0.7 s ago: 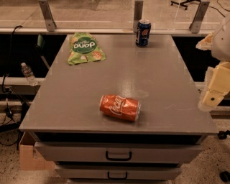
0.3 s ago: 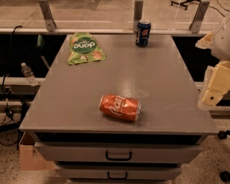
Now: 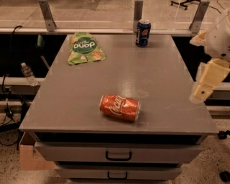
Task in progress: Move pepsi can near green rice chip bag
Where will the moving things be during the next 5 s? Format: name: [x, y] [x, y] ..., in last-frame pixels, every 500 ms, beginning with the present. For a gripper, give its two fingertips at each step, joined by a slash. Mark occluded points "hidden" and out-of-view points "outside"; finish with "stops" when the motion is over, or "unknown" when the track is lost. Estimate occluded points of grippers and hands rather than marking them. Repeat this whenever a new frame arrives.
blue pepsi can: [143, 33] [143, 33] [143, 33] [143, 33] [143, 33] [143, 33] [144, 33] [144, 32] [143, 31] [133, 25] [116, 26]
robot gripper: [193, 101]/[190, 42] [168, 77]/[174, 30] [156, 60]/[164, 18] [150, 52]/[160, 12] [144, 53]/[158, 18] [136, 49]/[148, 23] [134, 42]/[142, 26] [134, 35]/[140, 28] [134, 33]/[139, 27] [125, 28]/[129, 21] [109, 32]/[113, 23]

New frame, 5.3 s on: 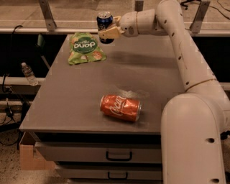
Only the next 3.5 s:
blue pepsi can: [105, 28] [105, 37] [106, 43] [106, 43] stops
robot gripper: [99, 34]/[103, 24] [100, 44]/[103, 33] [100, 49]/[103, 38] [101, 51]/[104, 38] [101, 55]/[105, 38] [114, 51]/[119, 35] [127, 48]/[134, 33] [135, 46]/[144, 31]

